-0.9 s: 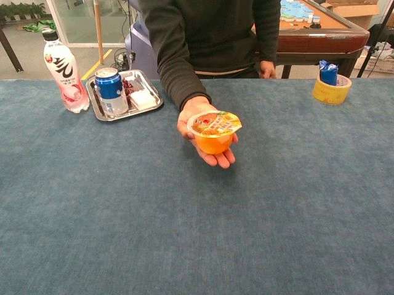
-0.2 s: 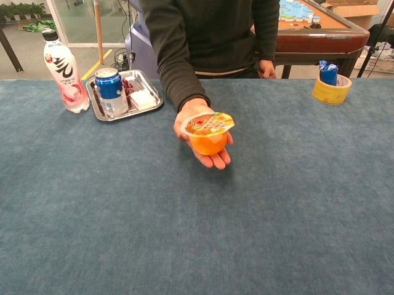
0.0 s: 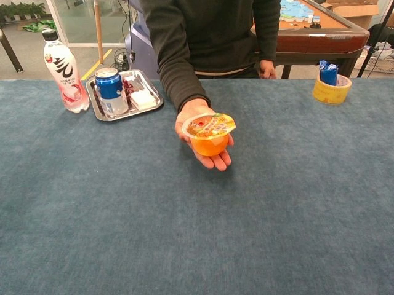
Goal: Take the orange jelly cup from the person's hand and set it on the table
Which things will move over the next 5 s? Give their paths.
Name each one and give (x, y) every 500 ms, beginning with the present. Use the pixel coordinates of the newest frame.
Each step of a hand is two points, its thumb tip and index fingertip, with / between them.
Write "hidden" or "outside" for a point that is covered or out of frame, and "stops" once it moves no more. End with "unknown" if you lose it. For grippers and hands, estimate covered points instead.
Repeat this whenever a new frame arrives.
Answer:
orange jelly cup: (209, 133) (209, 135) (211, 135) (214, 135) (217, 135) (213, 126) (150, 108) (118, 135) (115, 148) (109, 151) (105, 153)
white robot hand: outside (95, 124)/(152, 49) (171, 145)/(231, 93) (198, 151)/(256, 109) (208, 155)/(259, 118) (208, 150)/(238, 124) (146, 131)/(173, 110) (113, 159)/(141, 136) (104, 156)/(143, 113) outside outside
human hand on the left: (185, 140)/(211, 167) (188, 142)/(211, 168) (189, 142)/(211, 167) (190, 141)/(213, 167) (191, 141)/(216, 167) (191, 141)/(214, 161) (192, 146)/(216, 160) (195, 148)/(220, 161) (195, 149)/(222, 162) (194, 147)/(221, 157) (194, 146)/(220, 153)

